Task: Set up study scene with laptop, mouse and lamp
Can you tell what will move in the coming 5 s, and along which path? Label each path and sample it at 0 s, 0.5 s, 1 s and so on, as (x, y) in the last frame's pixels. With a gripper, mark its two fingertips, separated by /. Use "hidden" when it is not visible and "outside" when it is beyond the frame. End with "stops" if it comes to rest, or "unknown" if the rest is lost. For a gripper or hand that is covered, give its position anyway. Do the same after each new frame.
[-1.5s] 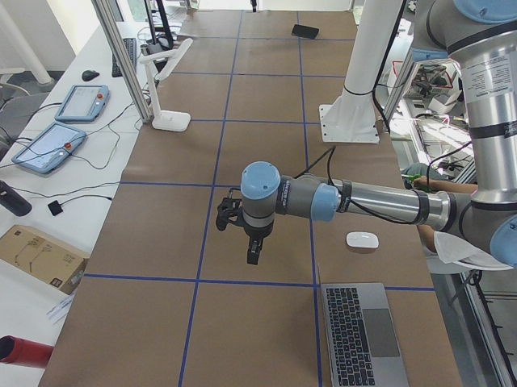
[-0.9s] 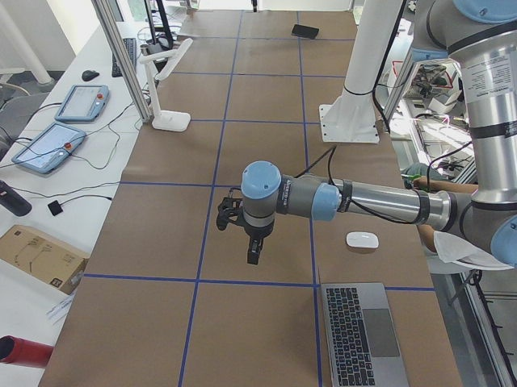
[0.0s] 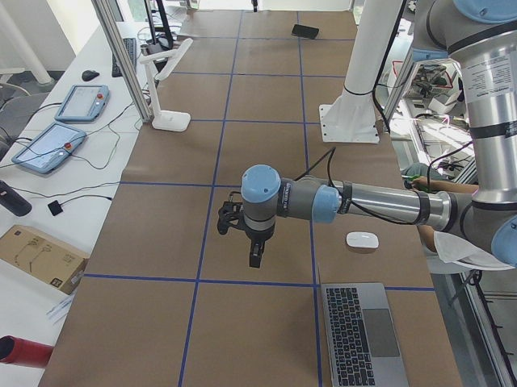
robot's left gripper: (256, 263)/(262, 236) (255, 261)/(261, 234) (254, 258)/(258, 231) (259, 261)/(263, 234) (271, 270)/(273, 242) (298, 306)/(289, 274) (323, 317)/(299, 290) (332, 318)/(303, 297) (334, 317)/(303, 302) (337, 320)/(306, 309) (338, 321)/(309, 313)

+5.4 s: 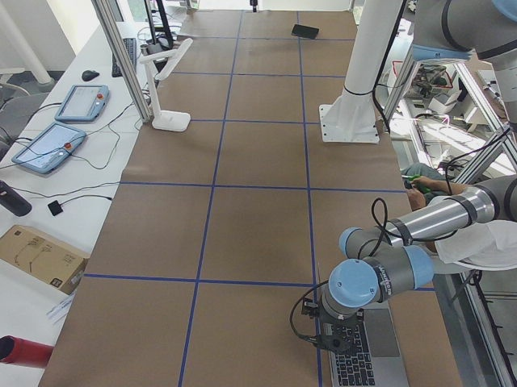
grey laptop: (360, 335) (360, 335) (316, 317) (268, 298) (231, 270) (235, 217) (239, 163) (241, 123) (237, 125) (234, 127) (230, 127)
robot's left gripper: (340, 321)/(313, 315) (338, 319)/(318, 316) (321, 311)/(320, 311) (274, 286)/(272, 285) (205, 227)/(204, 226) (191, 148)/(190, 147) (218, 98)/(217, 98) (228, 79)/(227, 79) (228, 90)/(227, 90) (220, 96)/(219, 96) (212, 95)/(210, 95)

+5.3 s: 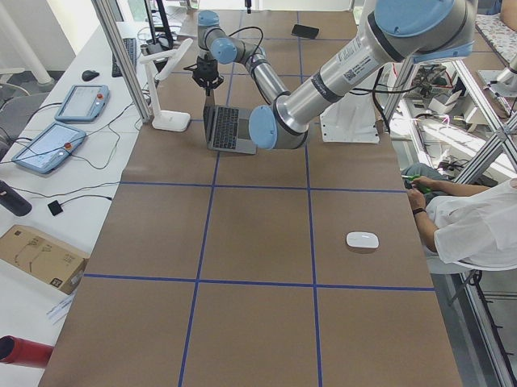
robot's left gripper: (209, 96)/(208, 95) (211, 97)/(204, 96) (225, 99)/(205, 95) (249, 107)/(229, 98) (266, 130)/(254, 114) (268, 146)/(264, 128) (263, 145)/(261, 127) (263, 140)/(261, 121) (264, 133)/(262, 114) stops
robot's right gripper: (249, 14)/(247, 8) (249, 15)/(247, 8) (249, 15)/(247, 8) (249, 15)/(247, 8) (252, 16)/(249, 10) (265, 18)/(258, 15) (280, 18)/(272, 18) (293, 19)/(286, 20) (298, 21)/(292, 23) stops

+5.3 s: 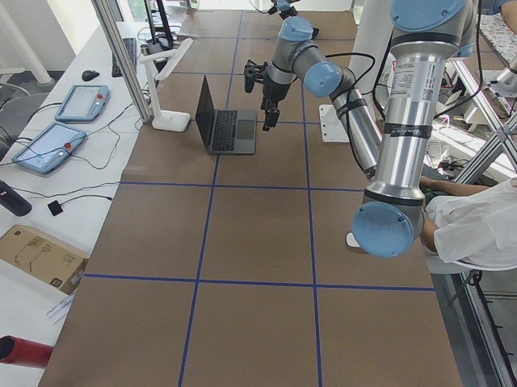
black mouse pad: (305, 31) (305, 31) (305, 31) (305, 31) (305, 31) (305, 31) (305, 31) (305, 31) hidden (275, 33) (268, 48)
robot's right gripper: (298, 23)/(292, 25) (299, 24)/(294, 27) (300, 25)/(295, 27) (302, 27)/(297, 29) (301, 29)/(298, 31) (300, 30)/(298, 32) (299, 31)/(298, 31) (297, 31)/(297, 31) (294, 27)/(294, 28) (274, 27)/(274, 27) (258, 43)/(258, 43)

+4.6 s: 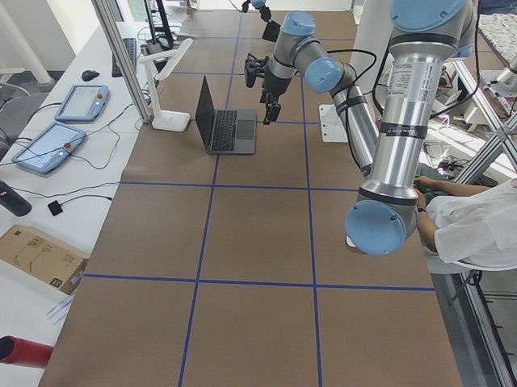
black mouse pad: (275, 33) (267, 51) (259, 68) (253, 78) (252, 85) (251, 93) stops
robot's left gripper: (265, 124)/(262, 104) (265, 125)/(262, 106) (265, 126)/(262, 107) (265, 127)/(262, 107) (265, 127)/(261, 107) (265, 125)/(261, 106) (265, 125)/(262, 105) (266, 128)/(262, 109) (268, 136)/(264, 117) (270, 154)/(272, 136) (267, 172)/(272, 154)
robot's right gripper: (271, 29)/(271, 29) (256, 46)/(256, 46) (251, 68)/(251, 68) (242, 77)/(242, 77) (241, 82)/(241, 82) (233, 78)/(235, 85) (223, 73)/(225, 80) (225, 66)/(229, 72) (230, 49)/(236, 51) (237, 29)/(240, 27) (239, 26)/(238, 21)

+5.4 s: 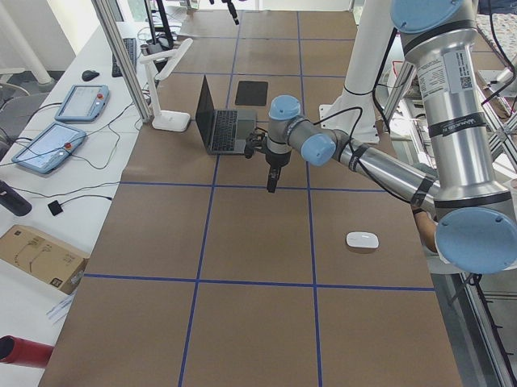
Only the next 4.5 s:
robot's left gripper: (271, 191)/(276, 172) (293, 212)/(294, 190) (312, 216)/(311, 196) (320, 222)/(319, 201) (331, 228)/(328, 208) (341, 233)/(340, 213) (347, 236)/(346, 215) (353, 242)/(351, 222) (359, 243)/(356, 222) (361, 246)/(358, 225)

